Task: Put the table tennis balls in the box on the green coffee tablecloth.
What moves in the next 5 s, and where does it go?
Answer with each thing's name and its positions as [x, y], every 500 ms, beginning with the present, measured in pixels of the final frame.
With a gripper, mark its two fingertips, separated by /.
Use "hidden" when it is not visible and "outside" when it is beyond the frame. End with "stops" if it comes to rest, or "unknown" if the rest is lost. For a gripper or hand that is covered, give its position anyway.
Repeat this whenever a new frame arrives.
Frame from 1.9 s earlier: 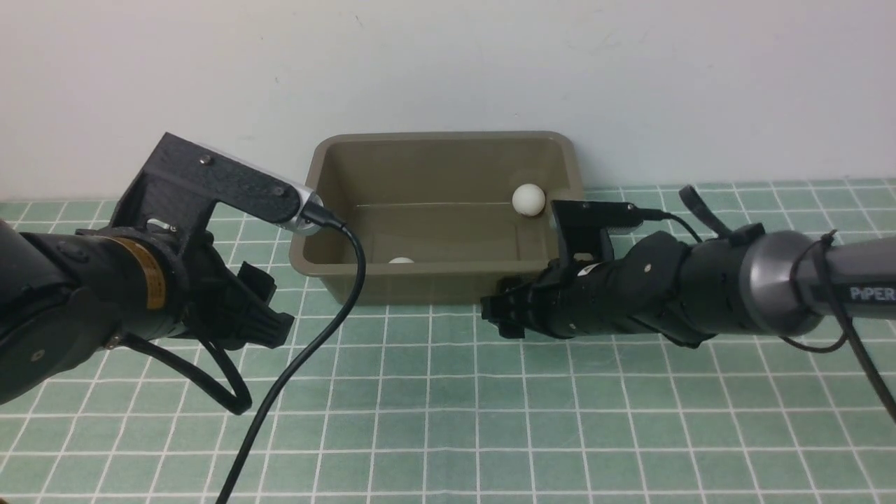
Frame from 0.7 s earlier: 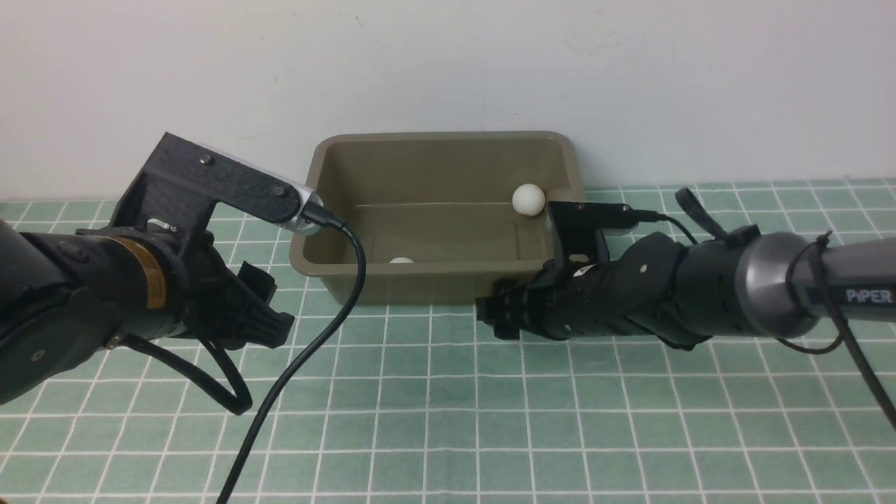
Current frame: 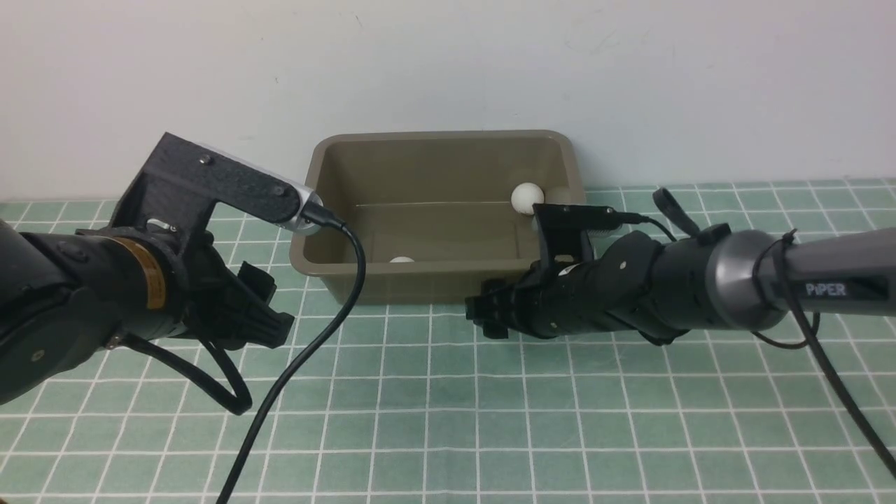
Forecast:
white table tennis ball with logo: hidden hidden hidden hidden [510, 210] [513, 201] [427, 245] [414, 215] [416, 205] [426, 207] [431, 207]
white table tennis ball: hidden hidden hidden hidden hidden hidden [496, 272] [468, 271] [463, 270] [474, 270] [475, 270]
robot's left gripper: [217, 274]/[266, 295] [217, 274]/[266, 295] [216, 274]/[266, 295] [216, 274]/[266, 295] [217, 274]/[266, 295] [217, 275]/[267, 296] [217, 275]/[267, 296] [220, 277]/[270, 297] [222, 276]/[272, 295] [234, 260]/[284, 279] [235, 259]/[285, 278]
robot's right gripper: [479, 315]/[522, 314] [486, 315]/[516, 314] [479, 326]/[508, 320] [533, 286]/[566, 271] [501, 227]/[533, 213] [500, 200]/[542, 181] [558, 126]/[607, 103] outside outside outside outside

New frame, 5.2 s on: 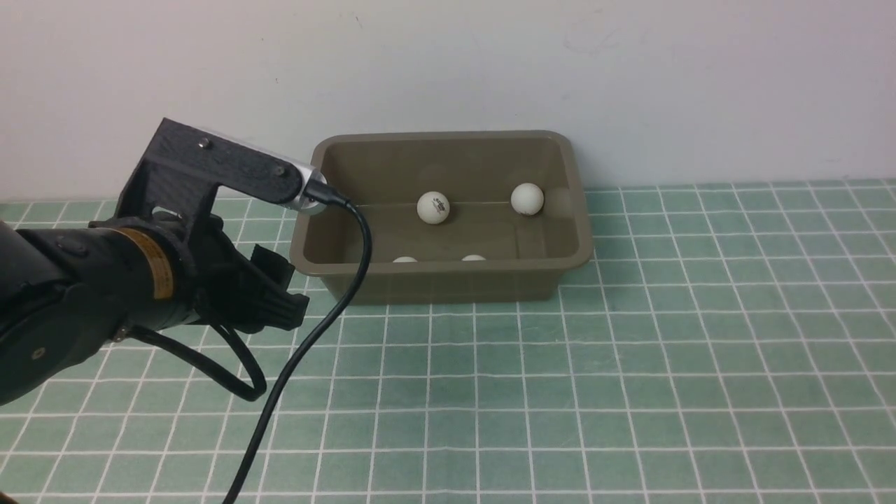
robot's left gripper: [236, 258]/[286, 277] [237, 258]/[287, 277] [237, 258]/[287, 277] [241, 262]/[291, 279] [241, 263]/[291, 279] [242, 264]/[293, 280] [243, 264]/[293, 280] [241, 266]/[292, 282] [137, 285]/[196, 303] outside outside

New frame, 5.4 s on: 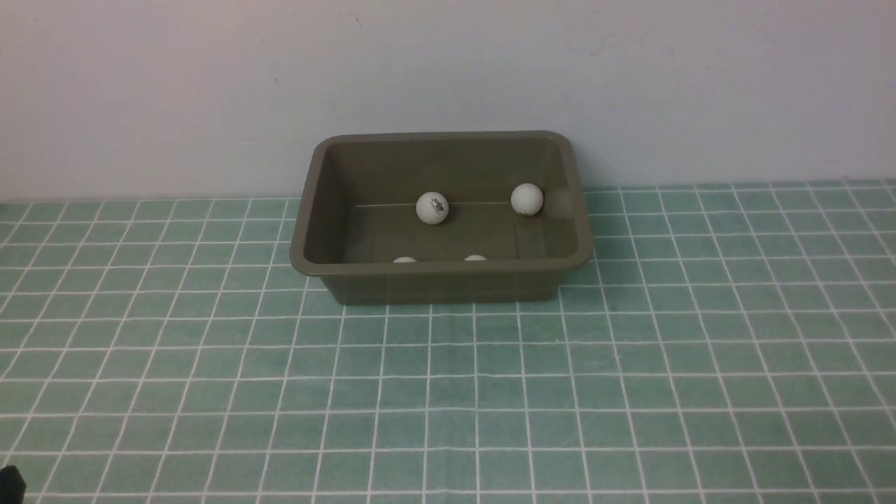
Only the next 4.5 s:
robot's left gripper: outside/[7, 483] outside outside stops

